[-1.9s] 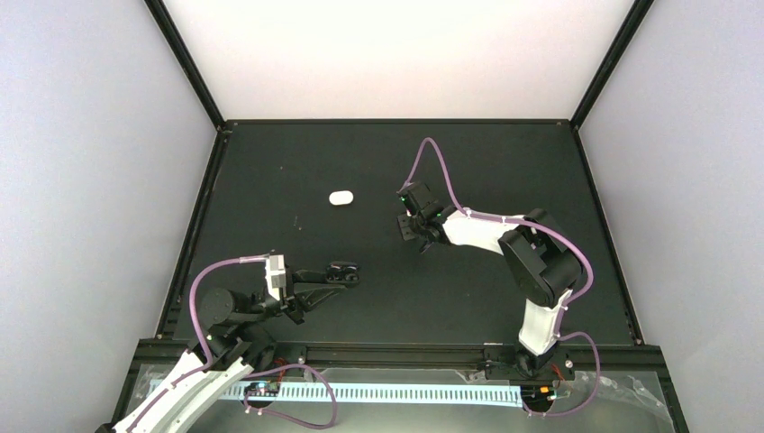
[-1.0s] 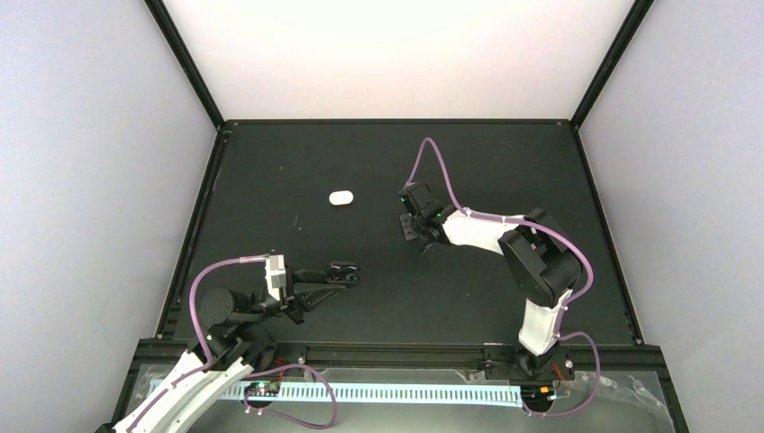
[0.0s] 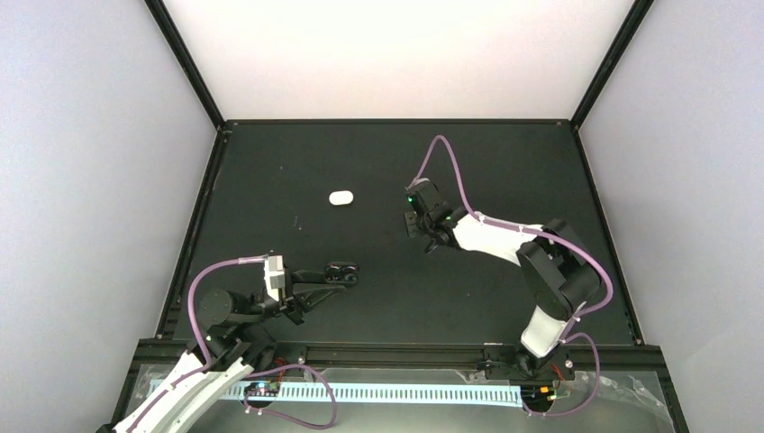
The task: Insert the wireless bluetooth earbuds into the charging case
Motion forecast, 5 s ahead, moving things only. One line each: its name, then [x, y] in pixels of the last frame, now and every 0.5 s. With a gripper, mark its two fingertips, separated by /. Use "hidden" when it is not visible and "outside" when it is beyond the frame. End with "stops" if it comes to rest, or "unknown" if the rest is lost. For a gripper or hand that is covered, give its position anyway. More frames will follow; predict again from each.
black charging case: [341, 273] [338, 269] [339, 268] [344, 270] [349, 279] [354, 285] [359, 285] stops
black earbud: hidden hidden [414, 237] [417, 252] [418, 263] [409, 271] [389, 281] [370, 289] [362, 288] [354, 286] [352, 286]
left gripper: [341, 276]/[345, 287] [338, 273]/[341, 285] [339, 271]/[343, 283] [344, 273]/[347, 285] [348, 281]/[351, 294] [353, 286]/[355, 299] [357, 286]/[360, 299] stops
right gripper: [408, 231]/[412, 237] [414, 231]/[416, 237] [410, 230]/[411, 236] [413, 245]/[414, 250] [412, 255]/[414, 260] [404, 266]/[406, 270] [384, 276]/[386, 280] [366, 285]/[368, 289] [359, 283]/[360, 288] [350, 282]/[352, 286] [348, 281]/[350, 286]

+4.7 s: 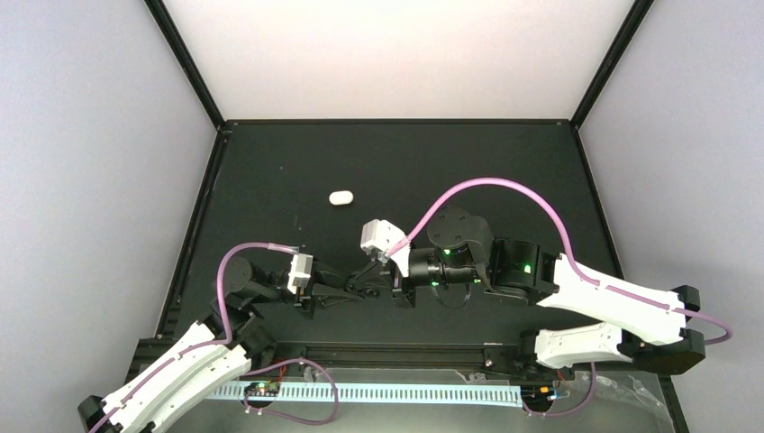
right gripper: [347, 281]/[350, 286] [349, 282]/[351, 286] [350, 282]/[352, 287] [350, 282]/[352, 287] [349, 282]/[351, 286] [349, 282]/[351, 286] [349, 282]/[352, 287] [353, 281]/[355, 285] [359, 276]/[362, 280] stops

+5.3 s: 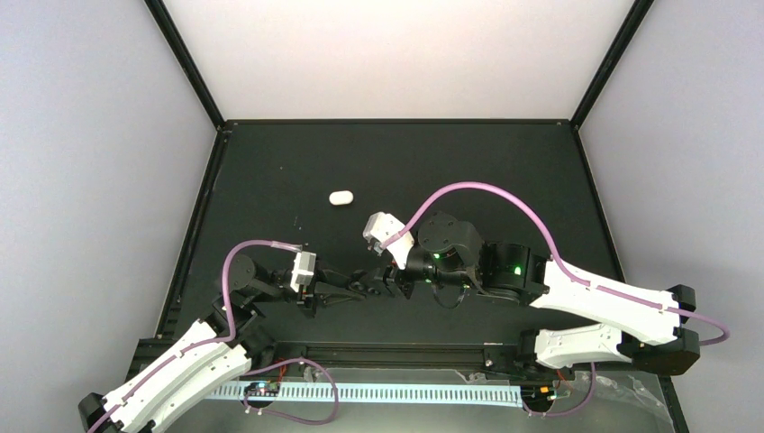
black charging case: [365, 285] [365, 285] [363, 283] [362, 283] [363, 281] [360, 285] [359, 285] [357, 279] [355, 275] stops
left gripper: [363, 285]/[365, 298] [363, 285]/[365, 298] [360, 285]/[363, 298] [359, 285]/[362, 298] [360, 283]/[363, 295] [360, 283]/[360, 296] [359, 283]/[359, 294] [356, 276]/[358, 288] [355, 272]/[358, 284] stops
right gripper: [361, 278]/[363, 282] [359, 278]/[362, 282] [373, 272]/[375, 277] [374, 276]/[376, 281] [377, 268]/[379, 273] [398, 246]/[392, 255] [392, 247]/[381, 269] [377, 261]/[374, 283] [368, 269]/[368, 285] [366, 269]/[365, 282] [364, 268]/[364, 280]

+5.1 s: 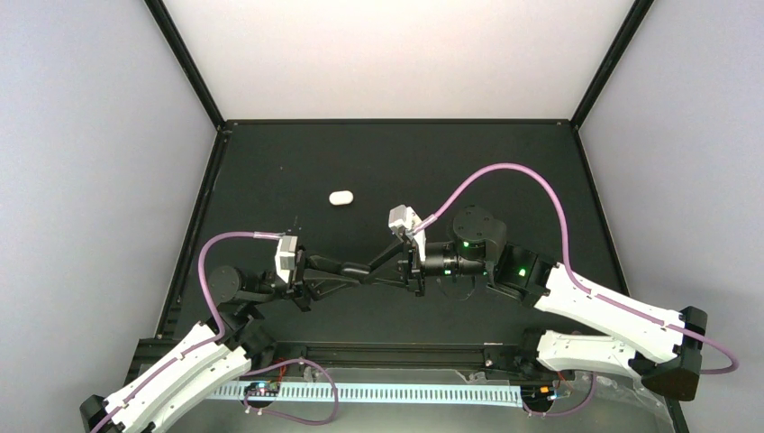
black charging case: [355, 272] [348, 238] [343, 222] [342, 227] [342, 223] [343, 223] [344, 219] [343, 220] [340, 221] stops
left gripper: [355, 269]/[359, 282] [347, 234]/[353, 246] [342, 216]/[347, 228] [340, 221]/[344, 233] [340, 217]/[344, 229] [341, 217]/[344, 229] [341, 213]/[344, 225] [340, 213]/[342, 226] [337, 212]/[337, 227] [334, 212]/[333, 228] [331, 213]/[329, 229]
right gripper: [364, 268]/[364, 280] [414, 244]/[399, 262] [444, 242]/[420, 262] [445, 265]/[422, 282] [451, 261]/[425, 278] [450, 254]/[422, 271] [447, 251]/[418, 269] [449, 251]/[422, 269] stops

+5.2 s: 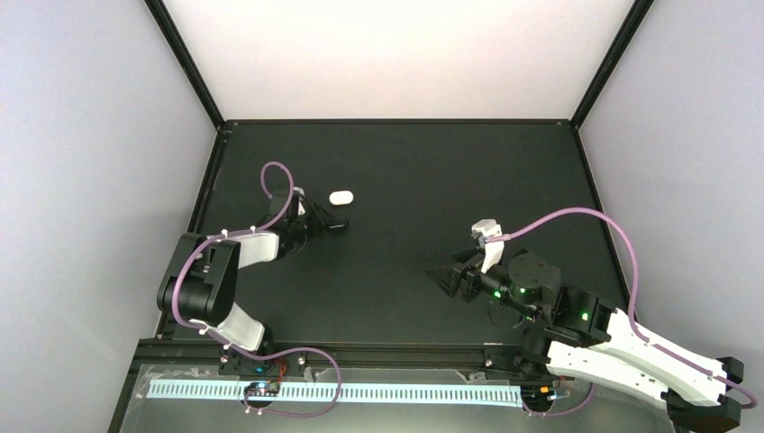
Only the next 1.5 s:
left gripper: [330, 214]/[327, 230] [334, 209]/[333, 227] [323, 188]/[328, 199] [298, 198]/[297, 216]
right gripper: [451, 255]/[426, 272] [451, 255]/[426, 273] [466, 244]/[432, 255] [457, 194]/[447, 207]

